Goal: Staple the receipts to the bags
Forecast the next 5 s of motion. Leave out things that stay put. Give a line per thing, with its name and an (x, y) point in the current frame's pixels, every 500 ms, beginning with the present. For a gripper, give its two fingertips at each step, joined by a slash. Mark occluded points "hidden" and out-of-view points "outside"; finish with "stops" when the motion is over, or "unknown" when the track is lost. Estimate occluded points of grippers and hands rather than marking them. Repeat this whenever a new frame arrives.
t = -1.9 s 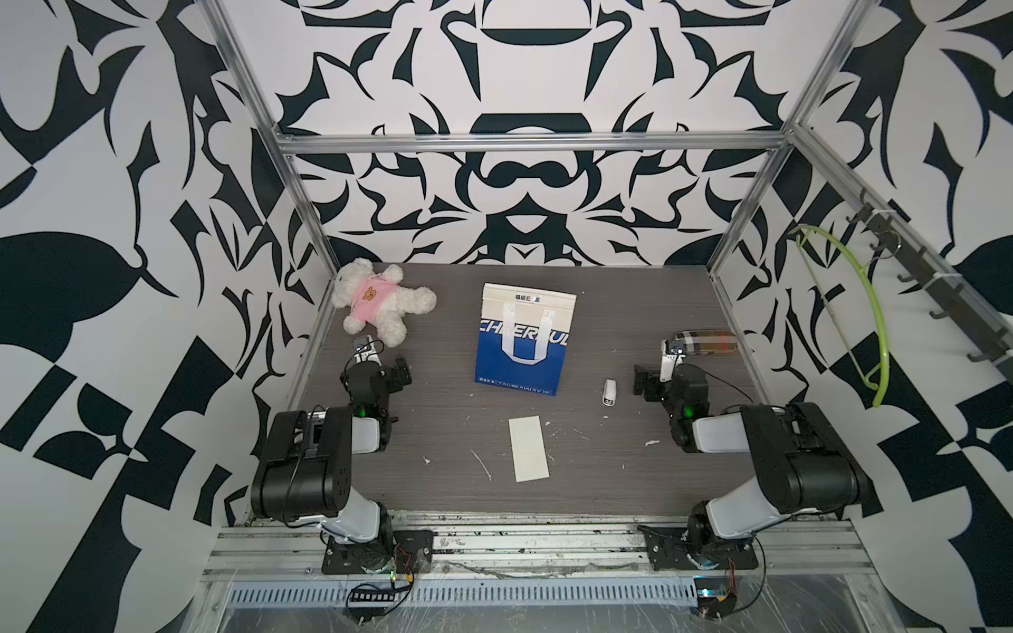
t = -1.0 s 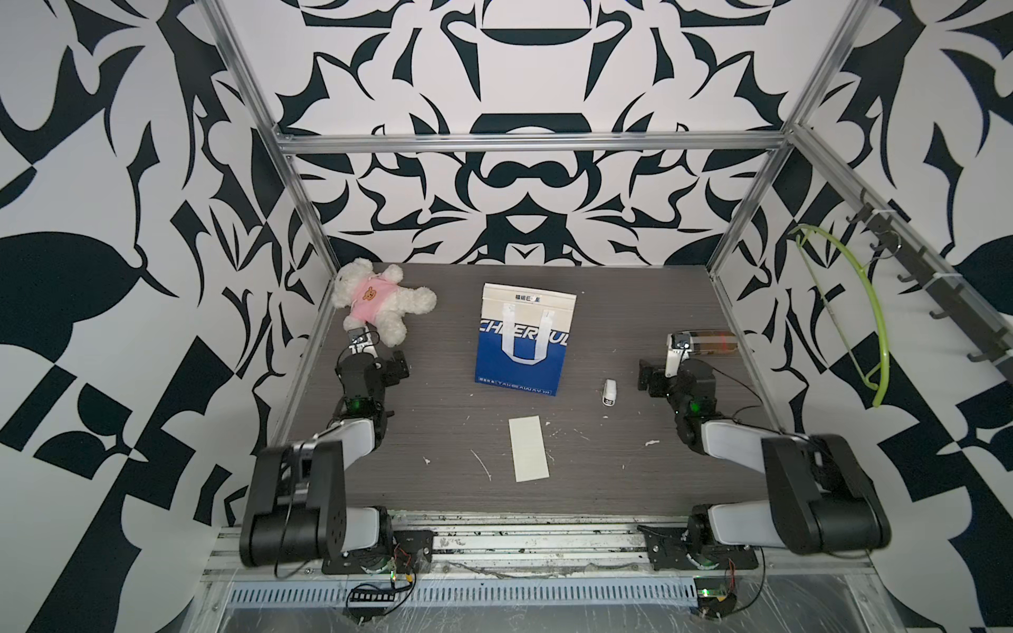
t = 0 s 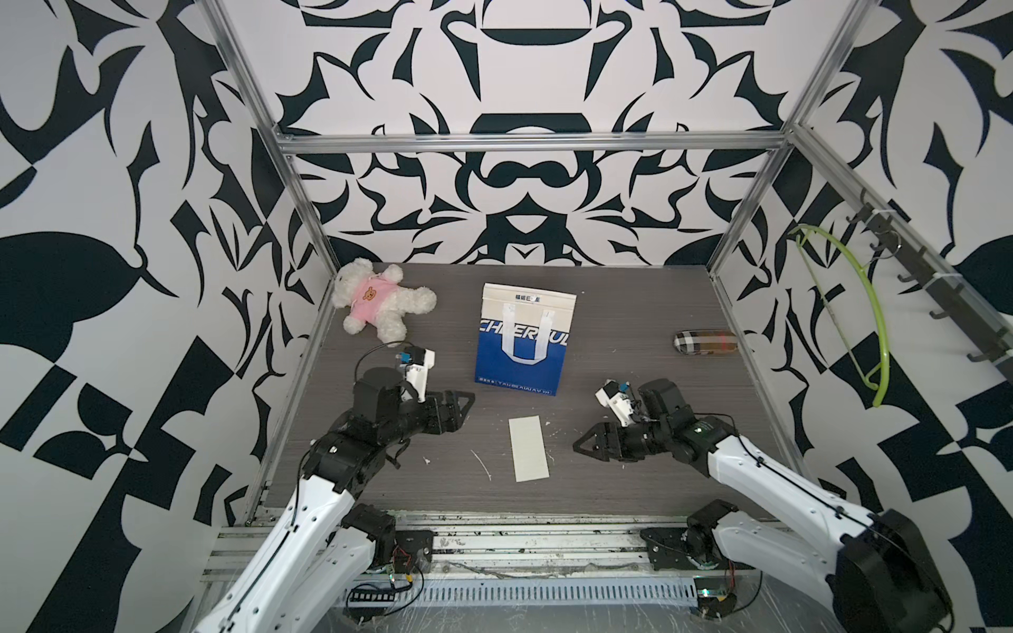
white paper receipt: (529, 448) (529, 448) (529, 448) (528, 448) (527, 448) (526, 448) (528, 448) (529, 448) (530, 448) (545, 433) (552, 386)
left gripper: (464, 405)/(475, 396) (496, 421)/(506, 412) (508, 432)/(515, 423) (513, 436)/(519, 428) (515, 438)/(520, 431) (517, 440)/(522, 432) (519, 440)/(524, 433) (521, 440)/(526, 434) (521, 440)/(526, 434) (513, 392)/(521, 378) (492, 336)/(503, 321)
right gripper: (573, 448)/(581, 440) (560, 464)/(568, 453) (548, 465)/(556, 454) (537, 465)/(545, 454) (535, 464)/(543, 453) (531, 463)/(539, 452) (530, 463)/(536, 454) (530, 464)/(534, 458) (536, 464)/(538, 460) (552, 452)/(554, 449) (561, 403)/(563, 400)

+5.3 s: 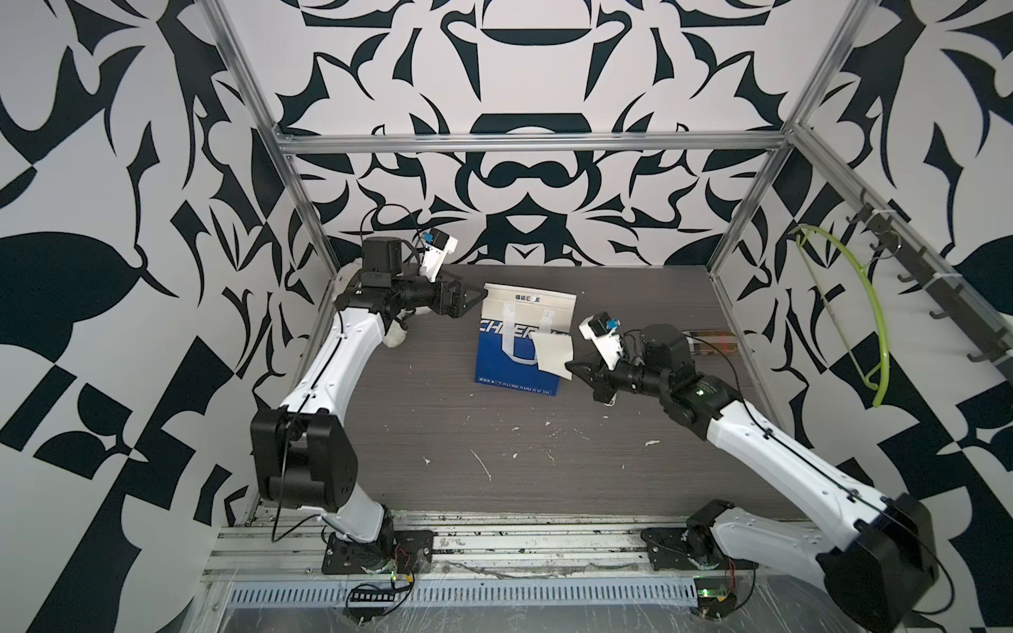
white paper receipt: (552, 353) (540, 326) (526, 323) stops
left gripper: (478, 304)/(489, 291) (497, 312)/(503, 303) (510, 313)/(513, 306) stops
right gripper: (565, 366)/(567, 362) (548, 347)/(549, 344) (533, 342)/(534, 339) (526, 341)/(528, 338) (526, 340)/(527, 337) (526, 341)/(527, 337) (531, 342)/(535, 335) (559, 349)/(569, 338) (606, 380)/(620, 373) (604, 386)/(618, 385) (605, 386)/(618, 386)

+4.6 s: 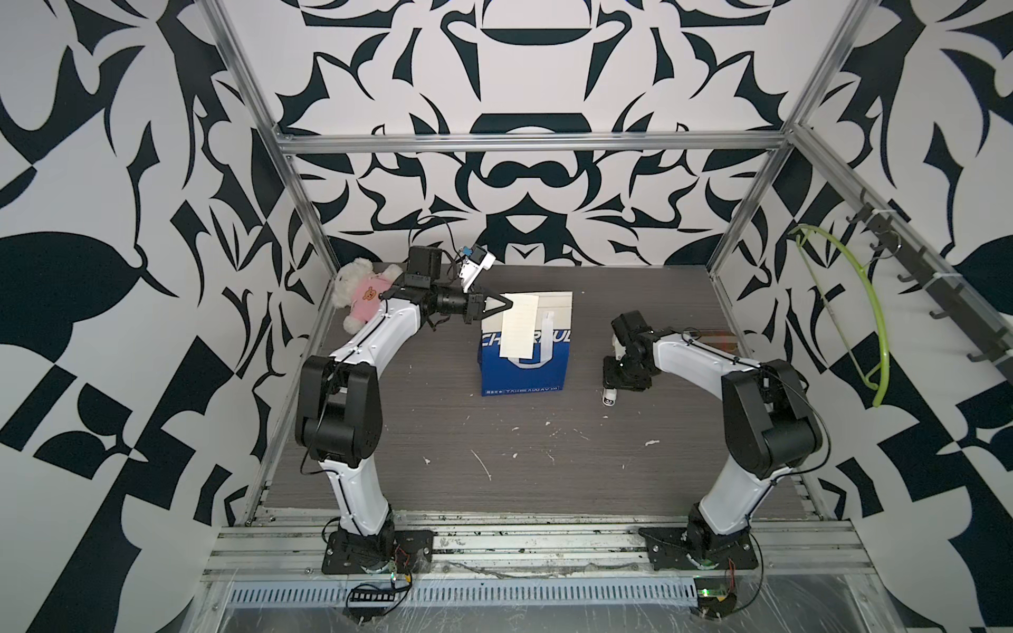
small white stapler: (609, 392) (612, 391) (614, 361) (575, 300) (548, 279) (536, 279) stops
right gripper: (603, 386)/(617, 386) (606, 386)/(619, 386) (609, 355)/(620, 353) (571, 298)/(580, 294) (543, 279)/(553, 274) (532, 279)/(541, 274) stops

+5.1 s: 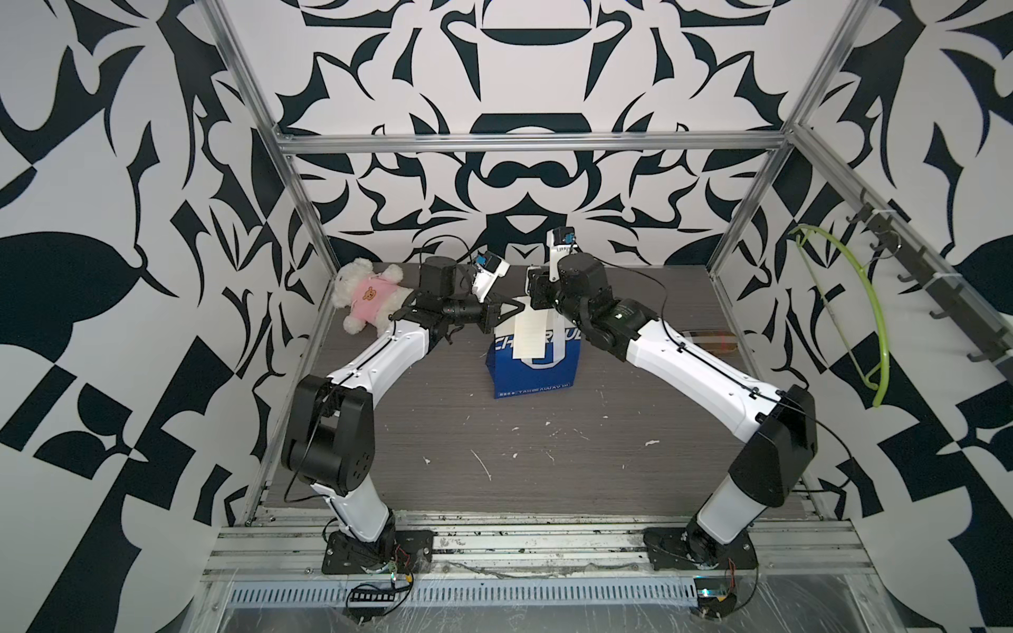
small white stapler: (532, 283) (532, 285) (534, 290) (535, 297) (535, 296) (536, 303) (537, 309) stops
right gripper: (527, 283)/(537, 279) (529, 285)/(537, 280) (529, 290)/(538, 285) (530, 295)/(540, 290) (529, 296)/(543, 291) (554, 304)/(565, 300) (542, 328)/(552, 308) (536, 329)/(544, 304) stops

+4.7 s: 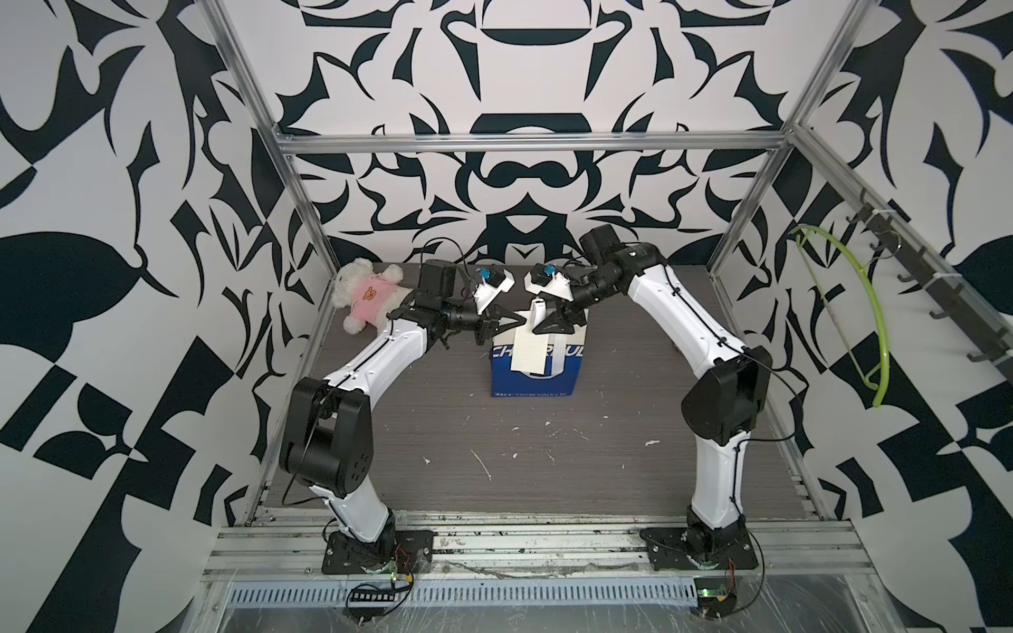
small white stapler: (537, 313) (537, 313) (538, 313) (538, 313) (537, 311) (540, 310) (539, 309) (537, 309) (536, 305) (552, 291) (602, 299)
right gripper: (532, 331)/(538, 302) (532, 330)/(538, 305) (532, 329)/(538, 307) (530, 329)/(538, 308) (527, 326)/(538, 305) (528, 316)/(543, 304) (530, 308)/(547, 303) (531, 309)/(544, 304) (531, 305)/(542, 300) (547, 292)/(558, 287) (597, 298)/(608, 295)

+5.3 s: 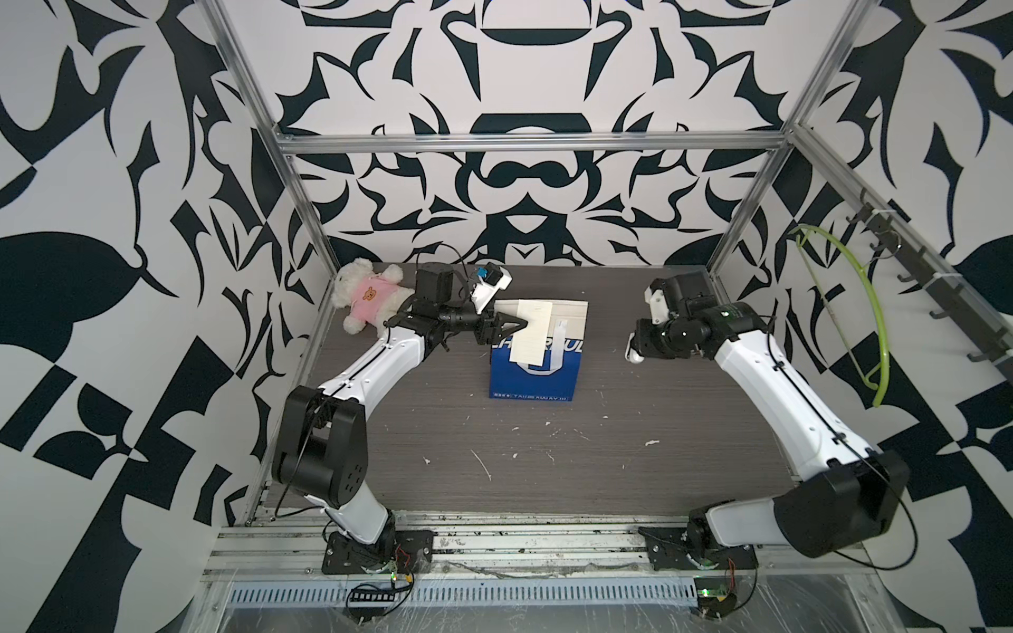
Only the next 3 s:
small white stapler: (635, 347) (625, 408) (620, 421) stops
left gripper: (527, 326)/(527, 321) (512, 320)/(523, 310) (477, 335)/(493, 320) (440, 332)/(457, 323) (410, 345)/(433, 341) (385, 356)/(412, 356) (377, 359)/(404, 359)
right gripper: (630, 342)/(641, 340) (619, 402)/(631, 403) (612, 413)/(629, 415) (607, 389)/(638, 392) (621, 367)/(649, 368) (631, 355)/(656, 355) (628, 370)/(654, 370)

